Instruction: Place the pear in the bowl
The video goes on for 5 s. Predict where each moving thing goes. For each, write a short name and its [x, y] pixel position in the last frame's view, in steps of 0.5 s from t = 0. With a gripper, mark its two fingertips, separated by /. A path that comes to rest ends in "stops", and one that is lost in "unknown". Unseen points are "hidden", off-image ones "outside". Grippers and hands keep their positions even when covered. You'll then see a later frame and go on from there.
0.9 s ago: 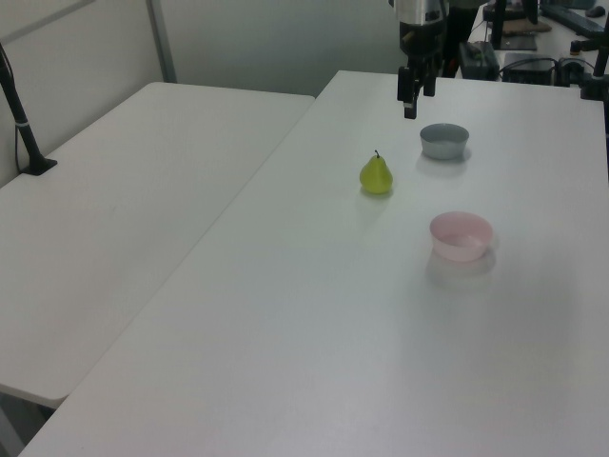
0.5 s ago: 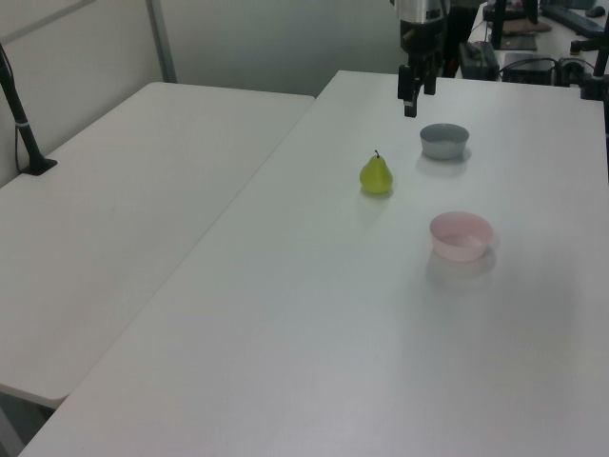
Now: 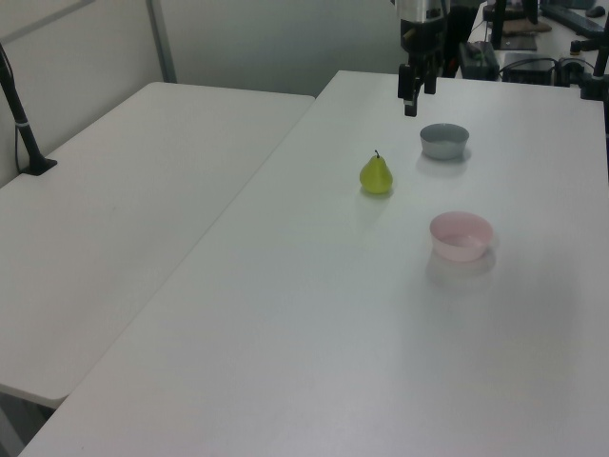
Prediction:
gripper: [430, 93]/[412, 113] [430, 92]/[412, 113] [430, 92]/[412, 113] [430, 92]/[412, 113] [429, 92]/[414, 113] [413, 101]/[403, 122] [398, 121]/[387, 143] [391, 140]/[380, 163] [385, 151]/[376, 173] [383, 157]/[376, 176] [379, 157]/[374, 171]

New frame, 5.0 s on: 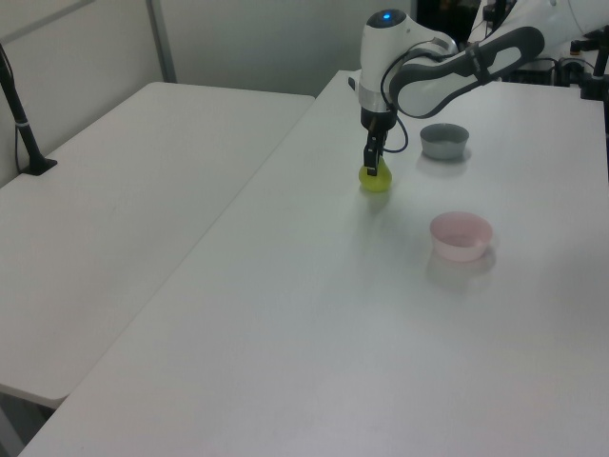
green pear: [375, 174] [375, 174] [376, 171] [383, 164] [401, 164] [432, 184] [457, 209] [460, 223] [462, 230] stops
gripper: [379, 157]/[374, 171] [379, 157]/[374, 171] [381, 153]/[376, 167] [385, 145]/[380, 159] [400, 145]/[397, 159] [431, 156]/[432, 173] [457, 191]/[461, 207] [457, 204]/[461, 221] [453, 207]/[458, 225] [452, 186]/[458, 217] [440, 137]/[437, 165]

